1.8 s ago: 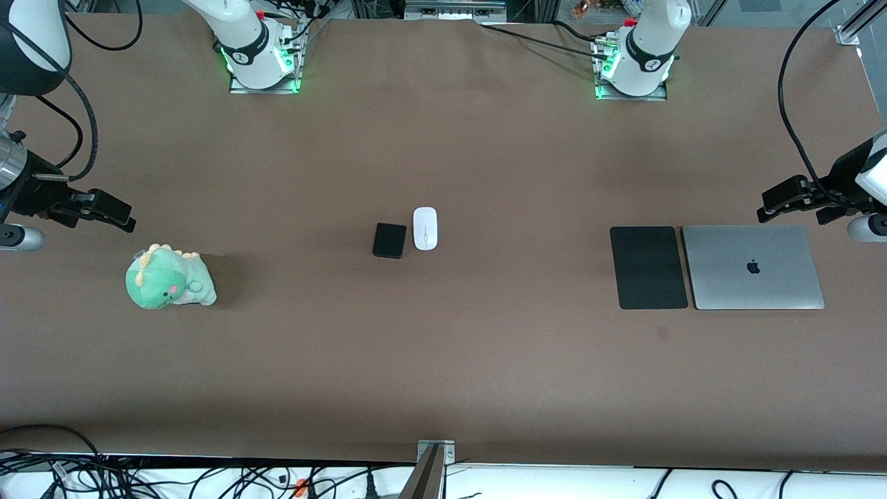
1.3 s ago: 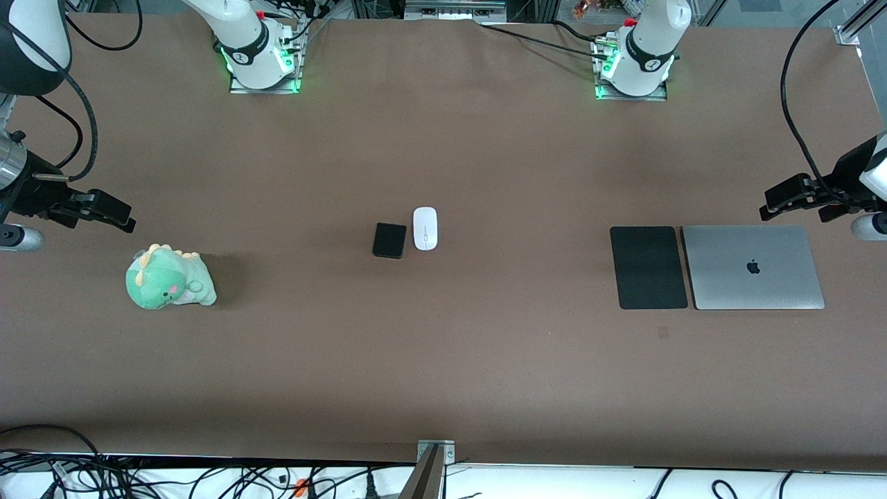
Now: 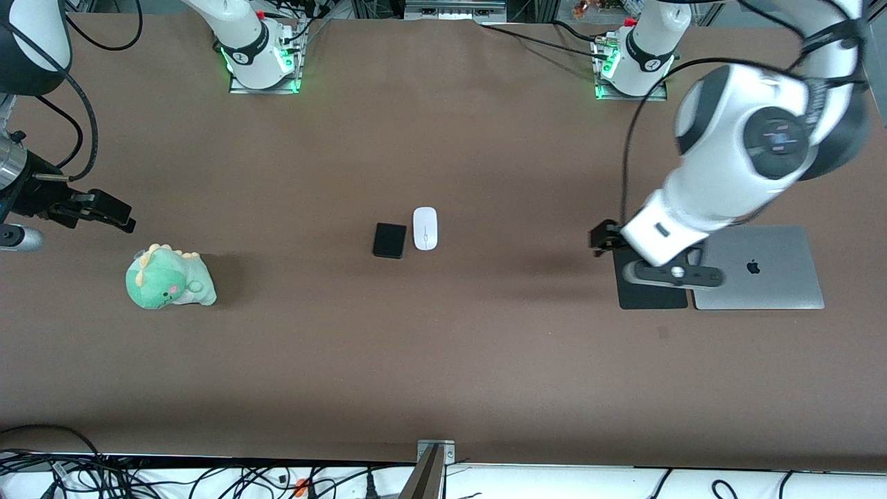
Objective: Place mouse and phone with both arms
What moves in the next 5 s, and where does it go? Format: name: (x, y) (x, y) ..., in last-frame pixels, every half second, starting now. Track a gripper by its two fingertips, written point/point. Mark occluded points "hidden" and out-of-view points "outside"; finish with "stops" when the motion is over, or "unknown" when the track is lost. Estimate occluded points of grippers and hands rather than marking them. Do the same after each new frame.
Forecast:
white computer mouse: (425, 229) (425, 229) hidden hidden hidden hidden (428, 231) (447, 236) hidden (653, 252) (669, 257)
robot's left gripper: (599, 252)/(648, 257) (500, 263)/(545, 262) (429, 254)/(468, 253) (410, 242)/(446, 243) (409, 234)/(444, 235) (412, 227)/(446, 228) (417, 228)/(439, 229) (426, 234)/(450, 233) (497, 235)/(525, 234) (606, 249)/(636, 249) (664, 257)/(693, 258)
robot's right gripper: (79, 223)/(130, 227) (79, 223)/(130, 227) (79, 223)/(130, 227) (79, 223)/(130, 227) (79, 223)/(130, 227) (79, 223)/(130, 227) (79, 223)/(130, 227) (81, 223)/(132, 227) (120, 226)/(169, 227) (199, 241)/(244, 244) (291, 262)/(333, 267)

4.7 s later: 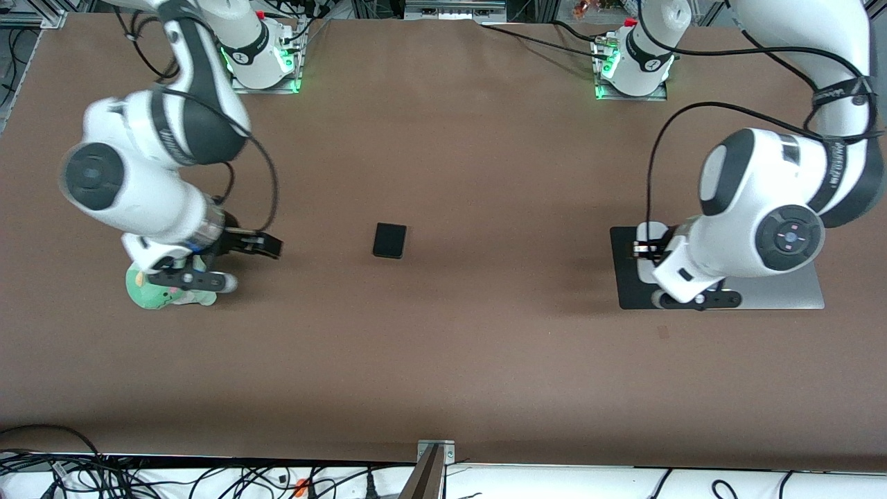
white computer mouse: (653, 252) (677, 259) (664, 259) (653, 260) stops
small black phone: (389, 240) (389, 240) (389, 240) (389, 240) (389, 240) (389, 240) (387, 241) (372, 248) (316, 267) (271, 274) (253, 280)
robot's left gripper: (635, 251)/(665, 250) (662, 258)/(690, 258) (642, 247)/(666, 248) (639, 261)/(663, 261) (638, 263)/(661, 263) (633, 264)/(666, 265) (645, 273)/(683, 274) (677, 254)/(721, 254) (741, 234)/(793, 236) (811, 225)/(872, 227) (809, 217)/(870, 220)
robot's right gripper: (230, 249)/(275, 254) (313, 265)/(353, 271) (357, 256)/(393, 262) (366, 246)/(401, 251) (372, 244)/(405, 249) (374, 245)/(407, 250) (377, 246)/(405, 249) (360, 249)/(391, 251) (288, 279)/(320, 278) (229, 282)/(259, 284) (232, 287)/(262, 288)

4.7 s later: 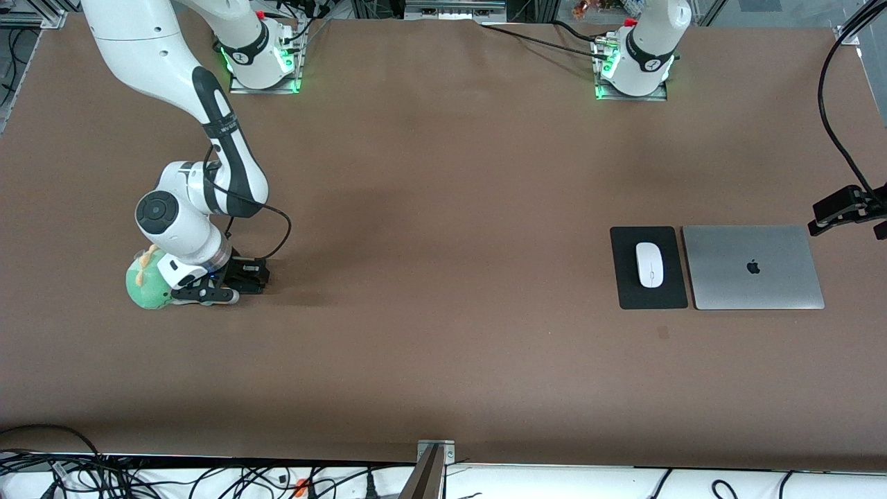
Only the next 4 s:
small black phone: (249, 277) (257, 283) (264, 288) stops
robot's left gripper: (812, 230)/(874, 233) (808, 192)/(869, 195) (811, 174)/(873, 176) (796, 165)/(854, 162) (794, 154)/(852, 151) (793, 156)/(851, 153) (790, 196)/(849, 195) (764, 205)/(819, 203) (766, 198)/(821, 195)
robot's right gripper: (232, 282)/(262, 284) (233, 291)/(263, 293) (245, 293)/(276, 295) (244, 292)/(279, 294) (196, 279)/(236, 281) (116, 224)/(161, 226) (40, 180)/(94, 184) (35, 182)/(91, 186) (44, 194)/(99, 198)

